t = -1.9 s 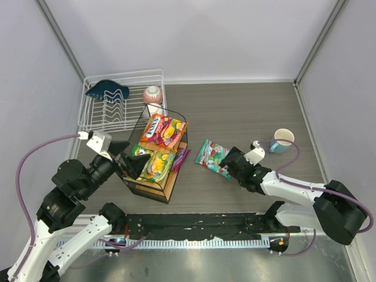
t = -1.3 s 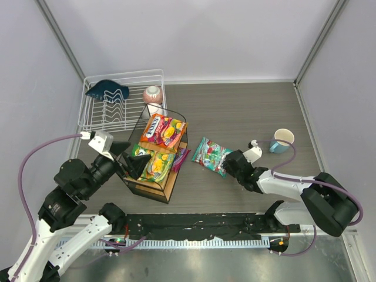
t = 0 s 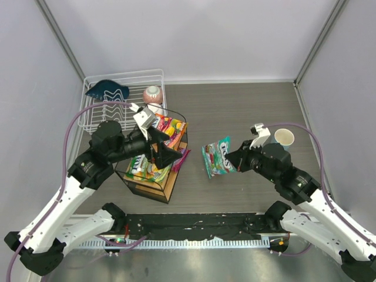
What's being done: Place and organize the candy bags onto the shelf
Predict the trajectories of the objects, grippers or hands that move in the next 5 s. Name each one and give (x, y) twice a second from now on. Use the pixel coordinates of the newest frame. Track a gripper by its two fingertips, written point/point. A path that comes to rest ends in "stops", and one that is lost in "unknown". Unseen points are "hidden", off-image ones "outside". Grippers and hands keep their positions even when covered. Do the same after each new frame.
teal Fox's candy bag: (219, 157) (207, 170) (203, 175) (202, 175) (201, 172) (202, 158) (202, 135) (199, 122) (200, 117) (208, 116) (209, 116)
robot's left gripper: (170, 138)/(182, 154) (182, 141)/(188, 162) (198, 151)/(200, 171) (210, 158)/(211, 172) (212, 165)/(212, 166) (211, 150)/(212, 151) (201, 116)/(202, 116) (191, 111)/(191, 111) (191, 106)/(191, 106) (199, 105)/(200, 106) (199, 105)/(199, 105)
robot's right gripper: (227, 155)/(227, 155) (219, 167)/(219, 167) (217, 170)/(217, 170) (216, 170)/(216, 170) (217, 170)/(217, 169) (233, 159)/(242, 150) (224, 157)/(232, 151) (222, 150)/(228, 144) (223, 142)/(225, 138) (218, 134)/(219, 131) (221, 131)/(221, 131)

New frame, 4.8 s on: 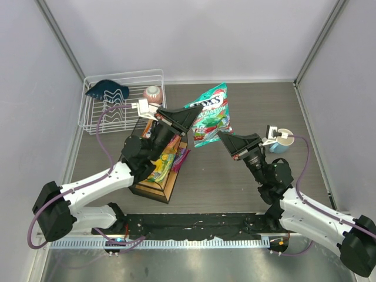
teal Fox's candy bag: (210, 116) (207, 115) (202, 117) (200, 123) (203, 127) (201, 120) (204, 114) (206, 112) (207, 112) (206, 112) (217, 116)
robot's left gripper: (200, 105)/(200, 105) (195, 106)/(198, 110) (199, 115)/(205, 121) (197, 117)/(202, 125) (200, 123)/(201, 124) (197, 115)/(197, 116) (198, 108)/(198, 109) (201, 108)/(202, 109) (202, 108)/(202, 109) (201, 108)/(201, 109) (185, 108)/(185, 115)
robot's right gripper: (220, 131)/(220, 131) (222, 131)/(222, 131) (217, 132)/(217, 132) (218, 140)/(218, 140) (221, 143)/(221, 143) (219, 145)/(223, 139) (227, 136)/(226, 128) (218, 128)/(218, 123) (216, 124)/(217, 119) (215, 121)/(216, 120) (224, 125)/(224, 124)

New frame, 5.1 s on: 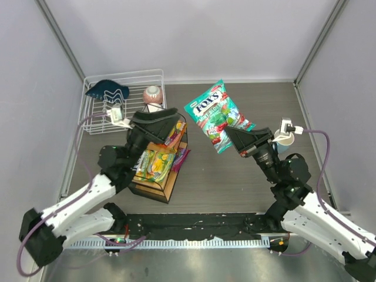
teal Fox's candy bag: (219, 116) (219, 142) (209, 165) (197, 172) (186, 176) (175, 175) (163, 176) (158, 178) (157, 180) stops
robot's left gripper: (175, 109)/(177, 115) (118, 122)/(132, 137) (122, 132)/(139, 144) (119, 134)/(137, 146) (117, 137)/(134, 148) (114, 139)/(132, 150) stops
robot's right gripper: (226, 126)/(227, 125) (221, 150)/(222, 150) (215, 168)/(216, 169) (200, 176)/(201, 176) (192, 177)/(193, 177) (178, 176)/(179, 176) (166, 177)/(167, 177) (162, 181)/(163, 181) (161, 184)/(162, 185) (160, 187)/(166, 188) (161, 188)/(170, 188)

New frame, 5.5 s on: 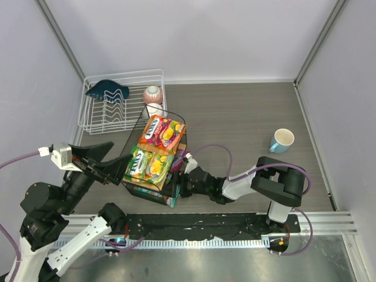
robot's left gripper: (114, 142)/(132, 152) (115, 142)/(133, 153) (116, 143)/(134, 153) (116, 143)/(134, 153) (116, 143)/(134, 153) (116, 143)/(134, 153) (116, 144)/(134, 154) (116, 144)/(134, 154) (117, 145)/(136, 154) (116, 149)/(137, 155) (113, 147)/(135, 152)
robot's right gripper: (161, 192)/(172, 191) (165, 192)/(179, 191) (174, 195)/(188, 193) (187, 194)/(192, 193) (183, 194)/(183, 194) (177, 191)/(177, 191) (175, 191)/(175, 191) (173, 192)/(173, 192) (188, 192)/(188, 192) (198, 176)/(211, 176) (211, 166)/(229, 167)

